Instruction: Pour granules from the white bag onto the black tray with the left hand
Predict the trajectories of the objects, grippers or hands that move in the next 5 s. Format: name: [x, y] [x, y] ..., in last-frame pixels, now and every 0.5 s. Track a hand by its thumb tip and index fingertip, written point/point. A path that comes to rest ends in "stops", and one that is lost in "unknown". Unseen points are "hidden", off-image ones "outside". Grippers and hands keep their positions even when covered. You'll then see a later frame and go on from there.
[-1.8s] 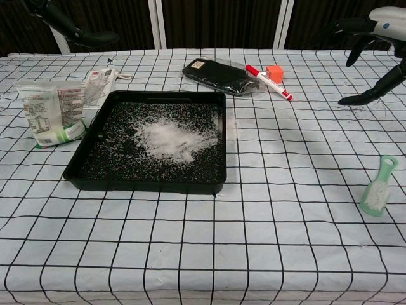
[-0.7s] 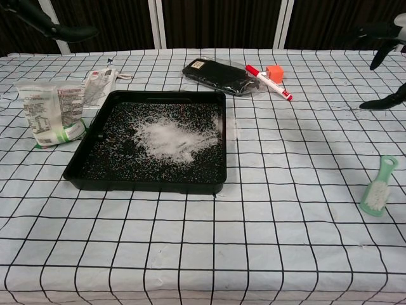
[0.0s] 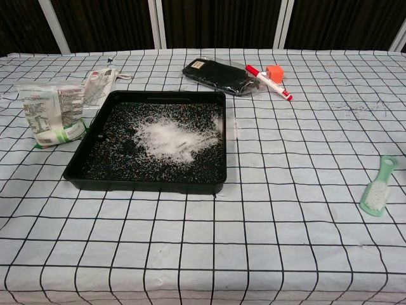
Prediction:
white bag of granules: [55, 114] [55, 114] [55, 114] [56, 114] [57, 123] [56, 117] [56, 111] [38, 88] [55, 59] [95, 46] [110, 47]
left robot hand: outside outside [14, 140]/[22, 99] [56, 135]/[51, 97] [73, 133]/[82, 100] [67, 126]/[76, 102] [64, 118]/[72, 102] [44, 99]/[51, 82] [61, 74]/[67, 55] [94, 60]/[105, 37] [106, 61]/[118, 38]

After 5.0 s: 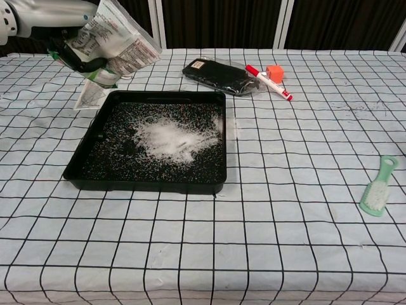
white bag of granules: [110, 47] [114, 51] [114, 55] [118, 55] [119, 49] [99, 32] [42, 32] [17, 64] [34, 91] [44, 97] [52, 101]
left robot hand: [106, 61]/[118, 38] [108, 66]/[123, 42] [106, 67]/[122, 44] [111, 68]/[127, 44] [114, 61]/[127, 38] [101, 44]/[108, 22] [44, 43]/[49, 22] [19, 75]/[22, 54] [40, 100]/[43, 80] [51, 106]/[55, 86] [59, 108]/[64, 89]

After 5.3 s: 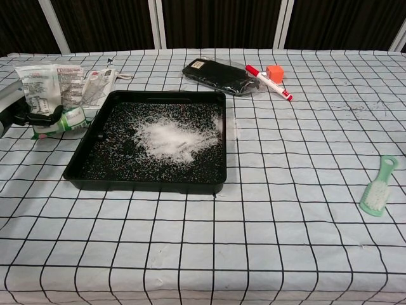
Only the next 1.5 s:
white bag of granules: [54, 100] [59, 112] stops
left robot hand: [62, 107]/[67, 89] [71, 124]/[72, 97] [56, 129]/[57, 90] [33, 130]/[35, 86]

